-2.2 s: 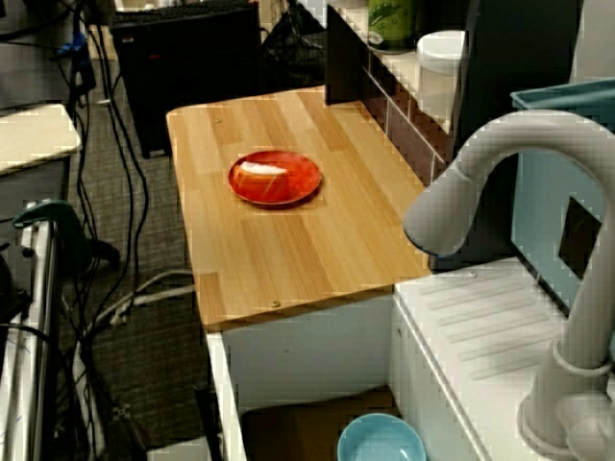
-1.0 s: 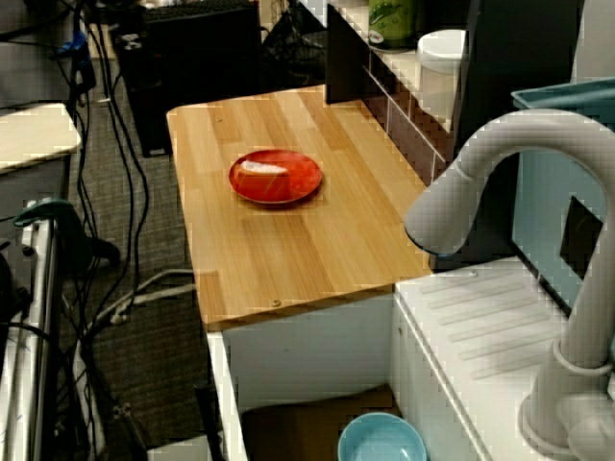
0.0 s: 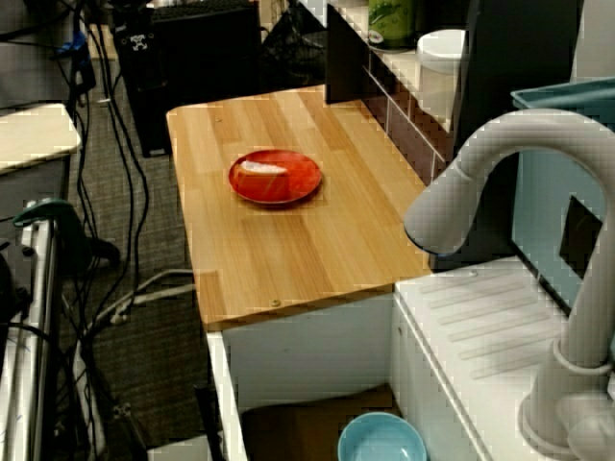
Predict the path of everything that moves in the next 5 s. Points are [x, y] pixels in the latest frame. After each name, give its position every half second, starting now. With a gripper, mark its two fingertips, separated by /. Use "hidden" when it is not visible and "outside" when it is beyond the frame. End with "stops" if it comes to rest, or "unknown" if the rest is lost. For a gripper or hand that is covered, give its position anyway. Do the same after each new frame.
black gripper: [150, 86]/[168, 60] [159, 122]/[178, 93] [178, 152]/[201, 121] [213, 169]/[241, 138] [225, 168]/[252, 138] [229, 170]/[256, 140] [235, 182]/[259, 150] [243, 189]/[265, 158] [250, 194]/[270, 163] [247, 184]/[265, 162] [247, 163]/[264, 148]

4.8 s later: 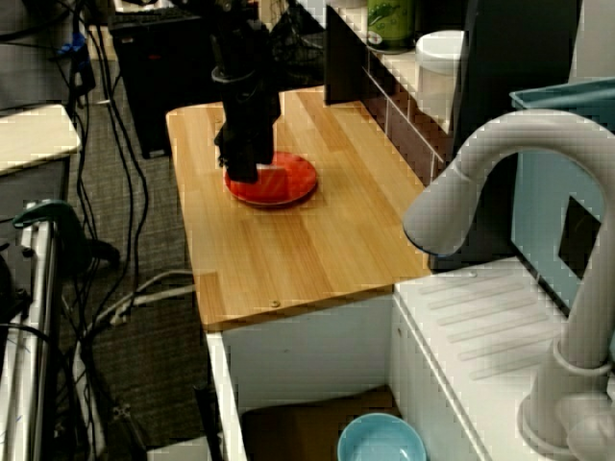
black gripper: [244, 181]/[261, 162] [243, 164]/[262, 148] [235, 164]/[258, 147] [220, 179]/[238, 149] [222, 187]/[236, 152] [229, 185]/[245, 151] [236, 182]/[254, 150] [242, 182]/[260, 149] [243, 186]/[259, 153] [241, 196]/[256, 162] [244, 196]/[257, 162]

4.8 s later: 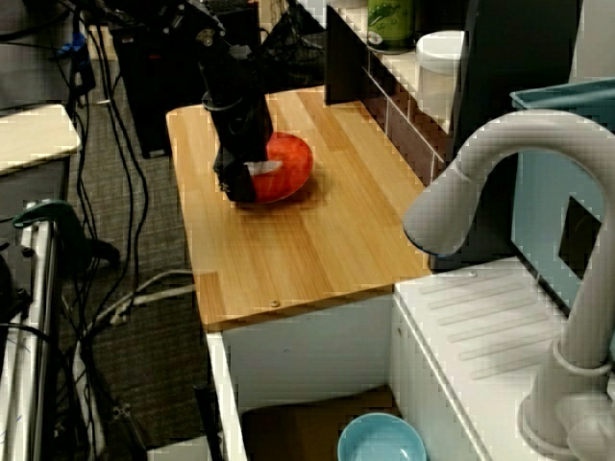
orange and white toy sushi: [258, 180] [262, 169] [259, 153] [258, 144] [256, 139] [250, 146] [232, 168] [224, 175] [226, 184] [240, 188] [246, 195]
black gripper: [243, 201]/[257, 165] [245, 190]/[257, 158] [239, 169]/[254, 142] [236, 156]/[254, 132] [233, 148]/[252, 127] [227, 152]/[246, 133] [207, 175]/[229, 154] [198, 179]/[222, 158] [198, 183]/[225, 165] [214, 186]/[239, 168] [220, 193]/[246, 175]

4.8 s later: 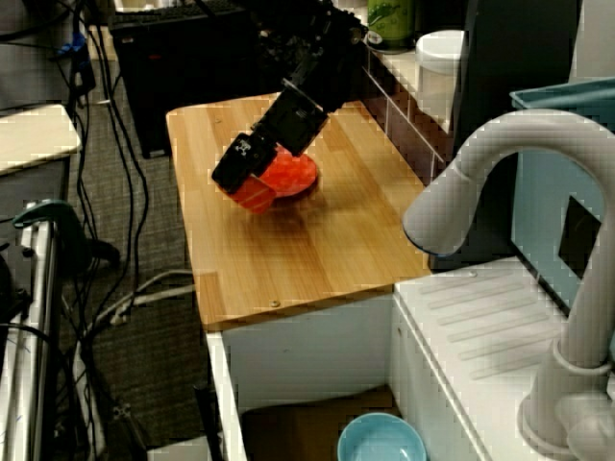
orange and white toy sushi: [248, 190] [242, 202] [236, 214] [230, 225] [225, 237] [219, 246] [222, 243] [238, 241] [252, 238] [244, 241] [234, 243]
black gripper: [223, 188]/[248, 170] [216, 199]/[242, 182] [210, 210]/[236, 193] [203, 221]/[230, 205] [197, 233]/[224, 217] [193, 239]/[221, 224] [197, 235]/[225, 221] [214, 230]/[240, 217] [229, 226]/[255, 214] [232, 228]/[257, 211] [234, 228]/[258, 207]

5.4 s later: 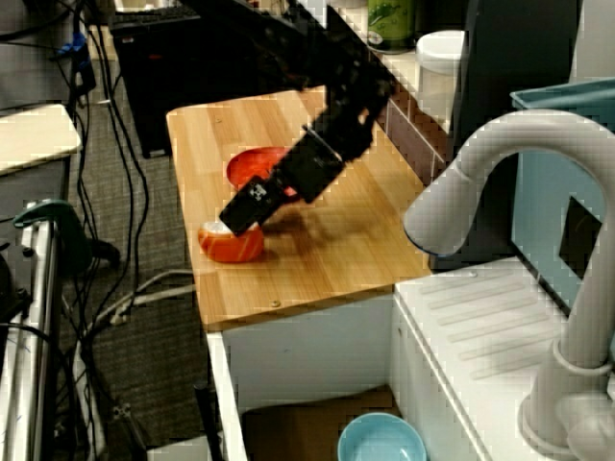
black gripper: [228, 228]/[253, 206] [187, 206]/[210, 192] [160, 188]/[176, 169] [157, 184]/[166, 159] [158, 181]/[166, 156] [154, 184]/[163, 157] [151, 187]/[161, 159] [141, 196]/[153, 166] [127, 208]/[143, 176] [168, 222]/[181, 190] [193, 218]/[204, 188]

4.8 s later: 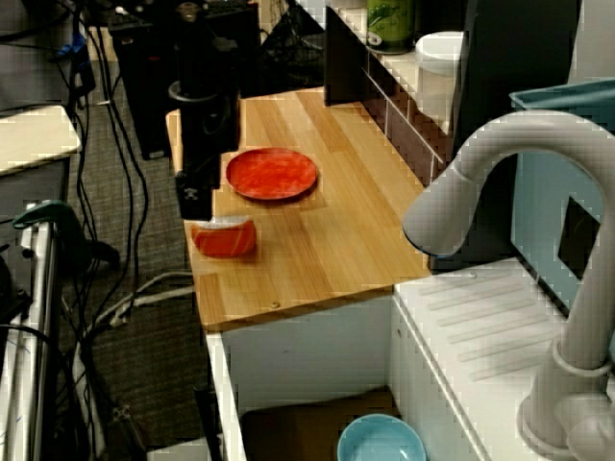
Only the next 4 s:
orange and white toy sushi: [224, 235] [224, 235] [224, 235] [224, 235] [224, 235] [228, 186] [232, 136] [242, 134] [241, 159]
black gripper: [196, 219]/[207, 188] [188, 217]/[201, 186] [180, 226]/[193, 194] [197, 245]/[209, 212] [209, 255]/[219, 222] [216, 202]/[223, 173] [222, 149]/[227, 125] [234, 148]/[238, 122] [225, 165]/[232, 142]

